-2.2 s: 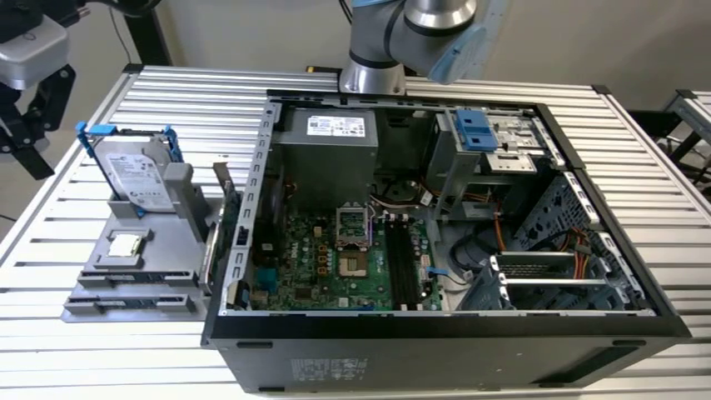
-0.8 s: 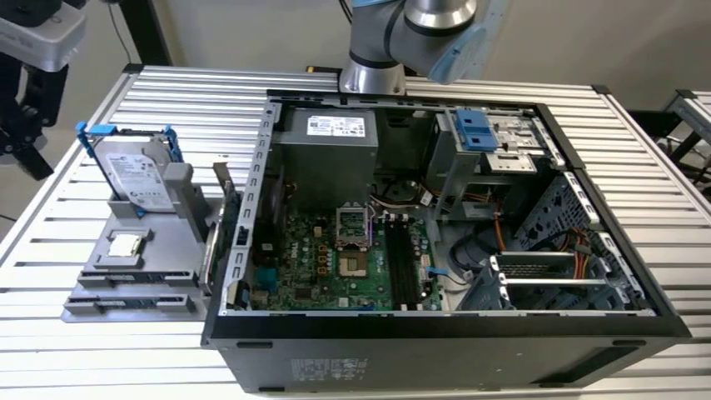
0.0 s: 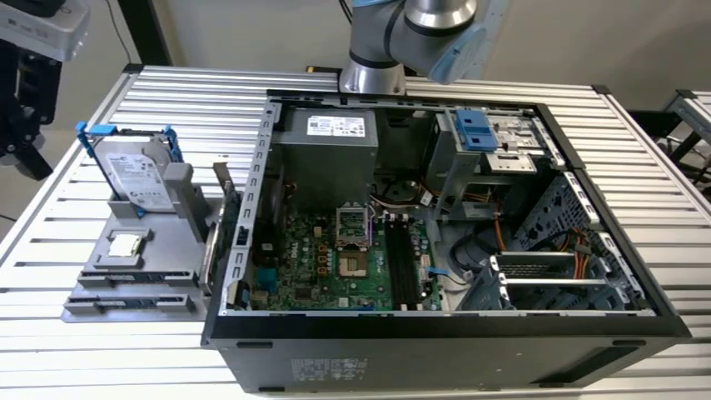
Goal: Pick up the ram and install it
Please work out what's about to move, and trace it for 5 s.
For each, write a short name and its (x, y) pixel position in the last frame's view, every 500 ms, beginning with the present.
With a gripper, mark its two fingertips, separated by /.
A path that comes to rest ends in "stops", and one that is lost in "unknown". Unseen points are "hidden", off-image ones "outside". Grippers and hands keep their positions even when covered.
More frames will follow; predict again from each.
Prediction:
gripper: (40, 172)/(40, 172) (39, 172)/(39, 172) (39, 173)/(39, 173) (38, 173)/(38, 173) (39, 174)/(39, 174) (39, 174)/(39, 174) (39, 174)/(39, 174) (39, 175)/(39, 175) (39, 175)/(39, 175) (42, 162)/(30, 183) (49, 132)/(9, 203)

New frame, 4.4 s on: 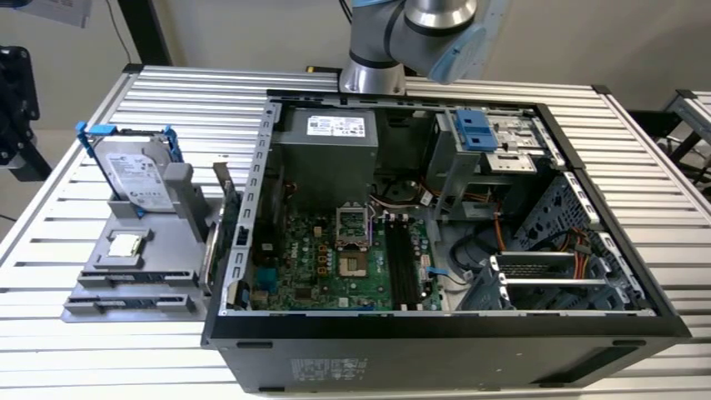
gripper: (39, 175)/(39, 175) (49, 132)/(9, 203) (49, 132)/(9, 203) (49, 132)/(9, 203) (52, 134)/(8, 204) (54, 137)/(11, 207) (56, 140)/(14, 211) (58, 144)/(17, 214) (61, 148)/(20, 218) (63, 151)/(24, 221) (66, 155)/(27, 225)

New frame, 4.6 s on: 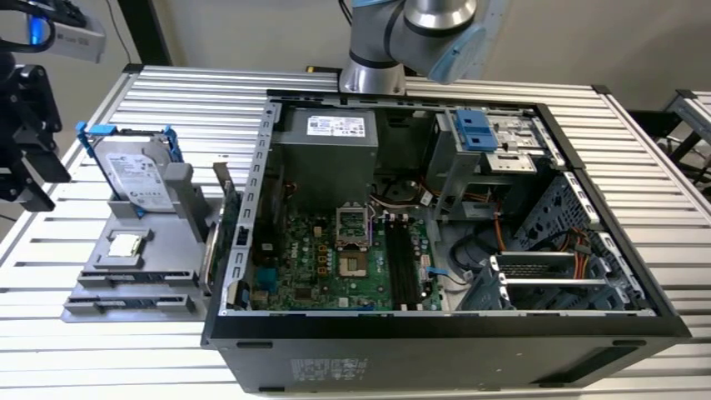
gripper: (64, 152)/(25, 222) (66, 156)/(28, 226) (69, 160)/(32, 230) (72, 164)/(35, 233) (75, 168)/(38, 236) (77, 171)/(41, 239) (80, 174)/(44, 243) (82, 178)/(47, 246) (84, 181)/(50, 249) (87, 185)/(53, 252) (90, 188)/(56, 255)

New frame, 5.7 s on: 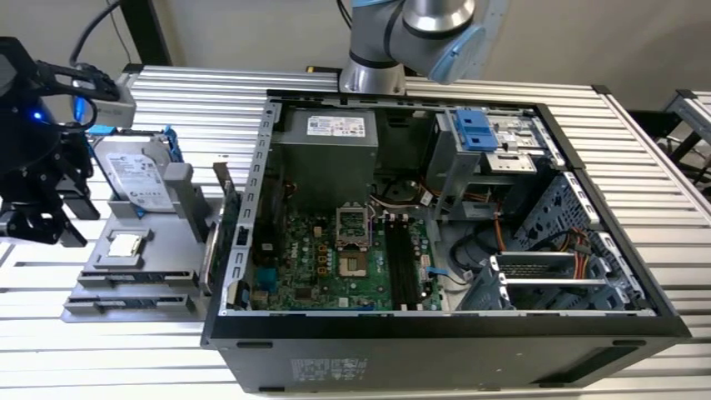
gripper: (93, 192)/(61, 259) (96, 195)/(64, 262) (97, 198)/(66, 265) (98, 203)/(66, 270) (98, 209)/(67, 276) (98, 214)/(67, 282) (99, 219)/(68, 288) (99, 224)/(69, 293) (101, 226)/(71, 295) (103, 229)/(73, 297) (104, 232)/(75, 300)

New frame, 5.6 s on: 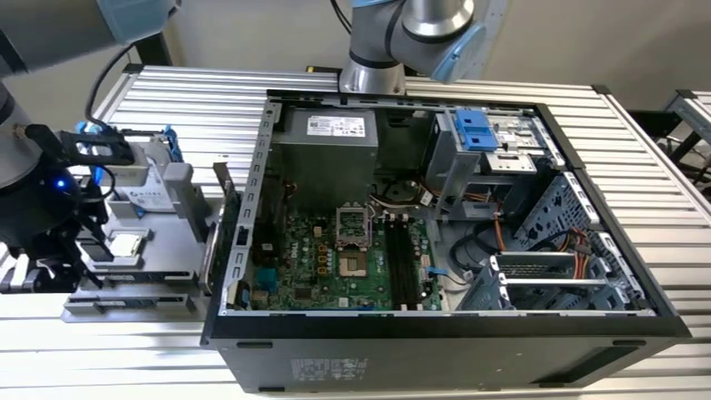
gripper: (107, 235)/(78, 303) (109, 237)/(80, 305) (110, 240)/(82, 308) (110, 244)/(82, 312) (111, 248)/(83, 317) (111, 251)/(84, 320) (113, 253)/(86, 321) (115, 255)/(89, 323) (117, 257)/(91, 325) stops

